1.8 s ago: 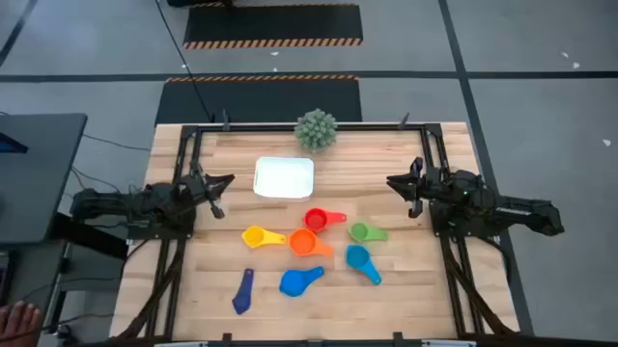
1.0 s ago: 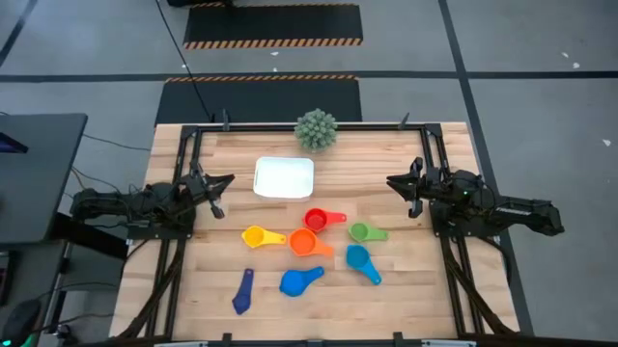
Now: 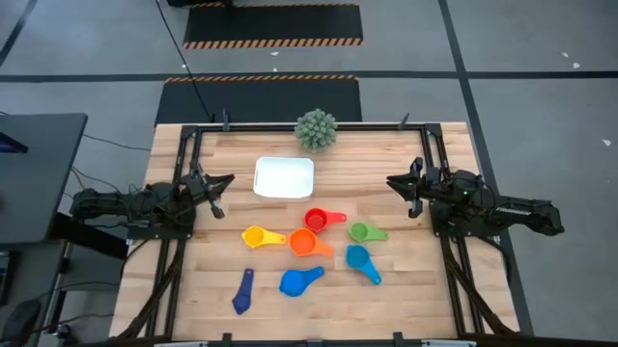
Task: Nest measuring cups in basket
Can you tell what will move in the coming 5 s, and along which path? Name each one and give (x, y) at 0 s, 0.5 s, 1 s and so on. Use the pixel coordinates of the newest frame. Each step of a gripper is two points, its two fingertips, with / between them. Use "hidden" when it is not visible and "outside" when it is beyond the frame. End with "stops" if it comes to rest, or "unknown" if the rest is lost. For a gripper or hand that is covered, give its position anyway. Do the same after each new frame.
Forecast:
robot's left gripper: (234, 175)/(235, 177) (234, 177)/(235, 178) (233, 176)/(233, 176) (223, 166)/(222, 167) (225, 172)/(221, 173) (221, 168)/(218, 173) (238, 169)/(236, 178) (258, 174)/(258, 187) (260, 211)/(257, 224) (248, 237)/(245, 250) (246, 241)/(242, 255)
robot's right gripper: (386, 181)/(386, 177) (386, 181)/(386, 177) (394, 166)/(394, 163) (410, 146)/(408, 146) (407, 151)/(404, 151) (377, 162)/(375, 161) (363, 169)/(361, 167) (352, 185)/(351, 183) (331, 227)/(331, 223) (324, 268)/(325, 266) (311, 280)/(314, 278)

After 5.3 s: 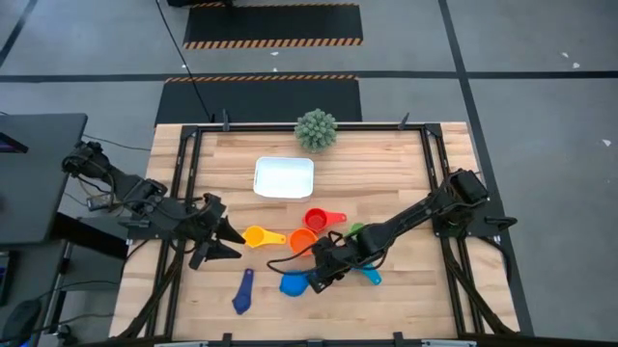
robot's right gripper: (318, 281)/(321, 279) (322, 277)/(330, 271) (318, 274)/(326, 270) (316, 274)/(323, 272) (311, 273)/(318, 271) (310, 278)/(316, 276) (314, 293)/(321, 291) (313, 279)/(320, 277) (312, 276)/(319, 274) (314, 279)/(318, 277) (314, 278)/(315, 278)

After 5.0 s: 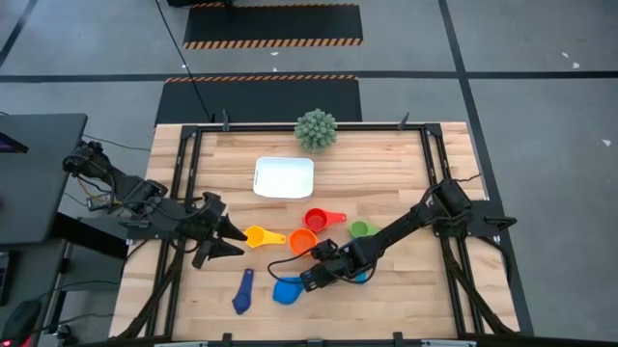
blue measuring cup: (292, 288) (289, 284) (285, 275) (286, 264) (298, 252) (315, 244) (320, 243) (316, 239) (312, 236) stops
robot's left gripper: (247, 240)/(244, 253) (246, 241)/(243, 254) (255, 245)/(255, 258) (262, 254)/(261, 267) (271, 241)/(270, 253) (291, 239)/(290, 250) (301, 239)/(298, 249) (304, 238)/(300, 247) (302, 243)/(299, 247) stops
robot's right gripper: (314, 278)/(315, 278) (310, 274)/(311, 274) (305, 260)/(305, 260) (306, 244)/(306, 244) (316, 231)/(316, 230) (337, 223)/(337, 223) (342, 225)/(342, 224) (338, 216)/(338, 216) (335, 215)/(335, 215) (331, 215)/(331, 210) (349, 214)/(351, 200)

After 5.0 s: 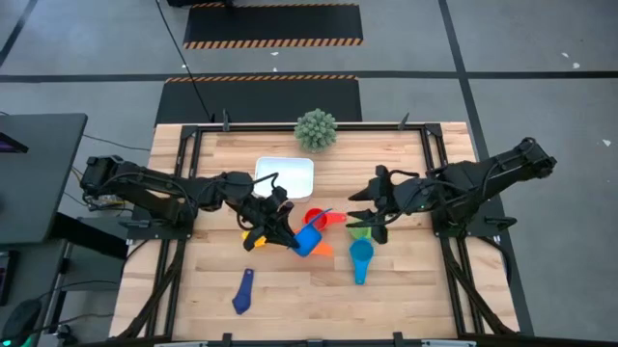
blue measuring cup: (309, 235) (304, 221) (309, 237) (308, 246) stops
robot's left gripper: (300, 245)/(299, 246) (300, 236)/(300, 237) (301, 251)/(301, 252) (294, 252)/(294, 252) (291, 252)/(290, 253) (293, 253)/(288, 260) (294, 246)/(292, 254) (276, 241)/(276, 245) (267, 233)/(267, 237) (251, 214)/(250, 217) (249, 216)/(248, 218)
robot's right gripper: (349, 214)/(351, 200) (362, 209)/(366, 197) (367, 204)/(373, 193) (367, 204)/(372, 193) (363, 203)/(369, 192) (361, 203)/(366, 192) (350, 220)/(354, 208) (335, 234)/(336, 221) (325, 238)/(325, 226) (322, 233)/(320, 223) (321, 231)/(321, 227)

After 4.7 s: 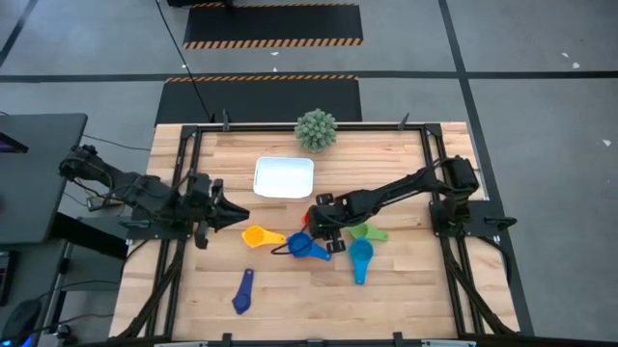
red measuring cup: (323, 220) (320, 223) (317, 225) (312, 236) (309, 244) stops
robot's left gripper: (249, 213)/(249, 216) (249, 216)/(248, 219) (249, 218)/(248, 220) (249, 218)/(248, 221) (251, 220)/(250, 223) (251, 221)/(251, 224) (251, 221)/(251, 224) (251, 222)/(251, 225) (256, 226)/(256, 229) (258, 220)/(258, 229) (259, 217)/(260, 225)
robot's right gripper: (321, 232)/(319, 224) (321, 230)/(321, 230) (311, 232)/(311, 231) (303, 252)/(303, 252) (302, 253)/(302, 253) (307, 255)/(307, 251) (308, 257)/(307, 250) (330, 242)/(330, 235) (338, 245)/(338, 238) (351, 235)/(352, 228) (360, 238)/(362, 231)

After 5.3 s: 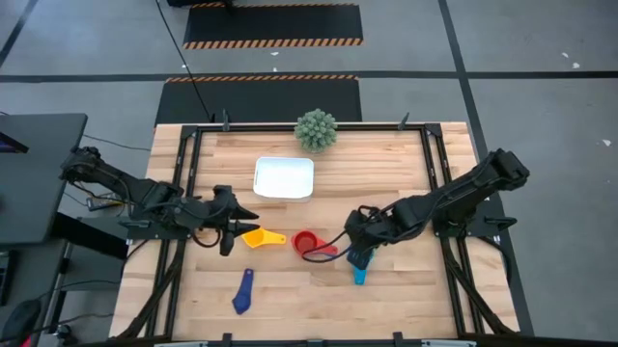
teal measuring cup: (361, 259) (361, 259) (361, 259) (362, 259) (363, 259) (365, 259) (369, 260) (356, 251) (333, 234) (320, 233) (312, 240)
robot's left gripper: (259, 218)/(260, 227) (253, 225)/(254, 233) (256, 229)/(257, 238) (255, 238)/(256, 247) (255, 239)/(255, 248) (255, 239)/(255, 248) (255, 239)/(255, 248) (255, 240)/(256, 249) (255, 242)/(255, 250) (253, 235)/(253, 242) (253, 234)/(253, 242)
robot's right gripper: (351, 248)/(356, 240) (354, 252)/(361, 244) (355, 256)/(363, 248) (348, 260)/(356, 252) (350, 262)/(358, 254) (356, 263)/(358, 261) (362, 267)/(362, 266) (354, 263)/(354, 262) (327, 243)/(327, 242) (304, 241)/(303, 240) (302, 251)/(302, 250)

